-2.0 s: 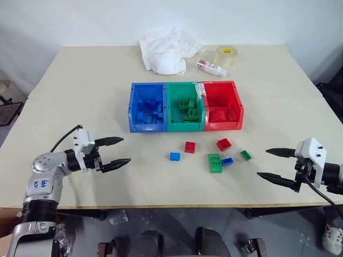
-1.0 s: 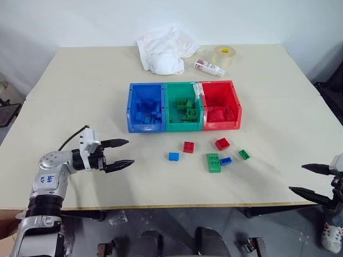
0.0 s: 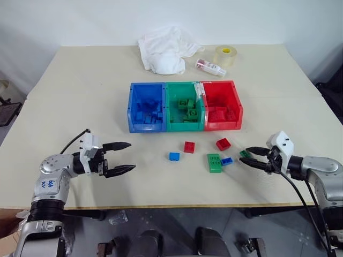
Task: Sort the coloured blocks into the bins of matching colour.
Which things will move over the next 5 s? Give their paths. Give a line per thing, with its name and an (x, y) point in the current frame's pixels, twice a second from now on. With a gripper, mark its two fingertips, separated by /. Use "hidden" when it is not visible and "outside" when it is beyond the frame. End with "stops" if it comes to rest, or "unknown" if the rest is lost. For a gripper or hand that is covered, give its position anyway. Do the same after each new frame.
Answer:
small green block: (245, 155) (235, 121) (185, 113) (175, 112) (178, 112) (181, 112) (180, 112) (178, 112) hidden hidden (175, 112)
narrow dark blue block: (226, 161) (223, 160) (221, 160) (222, 160) (224, 161) (226, 161) (226, 161) (220, 134) (166, 111) (139, 114) (139, 116)
red block: (223, 144) (219, 143) (217, 143) (218, 143) (220, 143) (222, 144) (222, 144) (221, 143) (217, 143) (214, 143) (217, 143)
large green block: (214, 163) (211, 162) (209, 162) (210, 162) (212, 162) (214, 163) (213, 163) (211, 163) stops
square red block: (189, 147) (186, 147) (184, 147) (184, 147) (187, 147) (189, 147) (188, 147) (187, 147) (184, 147) stops
light blue block: (174, 156) (171, 157) (169, 157) (170, 157) (172, 156) (174, 156) (173, 156) (172, 156) (169, 157) stops
left gripper: (131, 145)/(136, 166) (131, 142)/(137, 164) (136, 138)/(142, 158) (138, 136)/(144, 157) (138, 139)/(144, 160) (138, 137)/(145, 157) (136, 140)/(143, 161) (133, 139)/(142, 160) (134, 137)/(142, 159) (134, 138)/(143, 159) (136, 140)/(144, 161)
right gripper: (246, 149)/(239, 159) (236, 118)/(232, 125) (191, 97)/(183, 108) (196, 99)/(185, 120) (245, 152)/(234, 172) (241, 153)/(230, 172) (228, 151)/(223, 166) (225, 134)/(222, 140) (171, 110)/(169, 117) (150, 93)/(144, 114) (194, 119)/(187, 143)

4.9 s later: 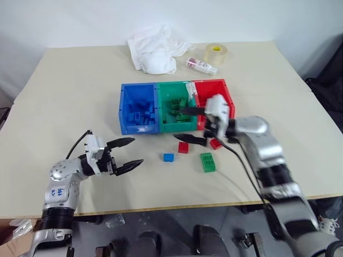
small green block: (174, 112) (179, 112) (179, 112) (178, 112) (178, 112) (178, 112) (180, 112) (181, 112) (180, 112) (178, 112) (176, 112)
narrow dark blue block: (138, 116) (143, 115) (143, 115) (142, 115) (142, 115) (143, 115) (144, 115) (145, 115) (144, 115) (142, 115) (140, 115)
red block: (217, 143) (221, 143) (221, 143) (221, 141) (225, 96) (221, 91) (216, 99) (216, 101) (214, 100) (212, 100) hidden
large green block: (208, 162) (212, 163) (212, 163) (211, 162) (211, 162) (211, 162) (213, 163) (214, 163) (213, 165) (211, 161) (193, 110)
left gripper: (135, 139)/(144, 160) (139, 141)/(146, 162) (139, 141)/(145, 162) (137, 143)/(144, 166) (140, 142)/(146, 165) (141, 141)/(147, 164) (143, 140)/(148, 162) (146, 139)/(151, 162) (144, 146)/(150, 169) (142, 146)/(150, 169) (144, 143)/(151, 165)
right gripper: (180, 110)/(173, 135) (252, 152)/(243, 173) (232, 138)/(221, 153) (225, 138)/(216, 147) (228, 95)/(218, 103) (242, 112)/(233, 126) (258, 147)/(250, 168) (235, 151)/(231, 175) (210, 153)/(211, 176) (205, 152)/(205, 172) (191, 100)/(184, 119)

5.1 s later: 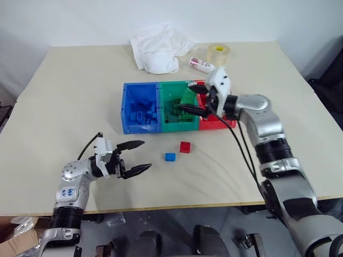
narrow dark blue block: (139, 115) (137, 116) (140, 115) (140, 115) (142, 115) (140, 115) (138, 115) (138, 115) (140, 115) (145, 114) (147, 114)
large green block: (189, 97) (170, 115) (173, 115) (173, 115) (174, 115) (173, 115) (171, 115) (171, 115) (173, 115) (178, 114) (179, 114)
square red block: (185, 147) (183, 147) (185, 147) (185, 147) (187, 147) (191, 134) (210, 105) (214, 99) (217, 99) (222, 100) (224, 100)
light blue block: (170, 157) (168, 157) (171, 157) (171, 157) (172, 156) (171, 157) (169, 157) (169, 157) (170, 157) (174, 156) (177, 158)
left gripper: (145, 142)/(152, 164) (147, 142)/(154, 165) (148, 141)/(153, 164) (144, 140)/(150, 162) (141, 141)/(148, 164) (140, 143)/(148, 165) (148, 139)/(155, 161) (136, 148)/(144, 170) (114, 164)/(123, 187) (164, 147)/(171, 170) (178, 154)/(180, 162)
right gripper: (188, 87)/(179, 106) (180, 83)/(168, 104) (217, 133)/(214, 157) (226, 139)/(222, 163) (196, 136)/(190, 154) (190, 127)/(185, 138) (212, 90)/(202, 103) (223, 100)/(214, 119) (232, 135)/(228, 157) (227, 136)/(221, 157) (236, 139)/(226, 160)

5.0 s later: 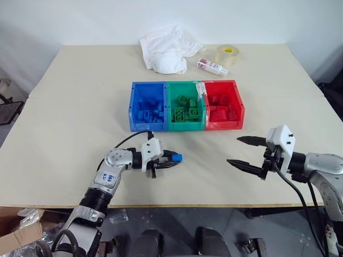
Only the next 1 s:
light blue block: (177, 158) (170, 123) (149, 108)
left gripper: (178, 154)/(180, 162) (168, 120)/(172, 129) (146, 94)/(159, 110)

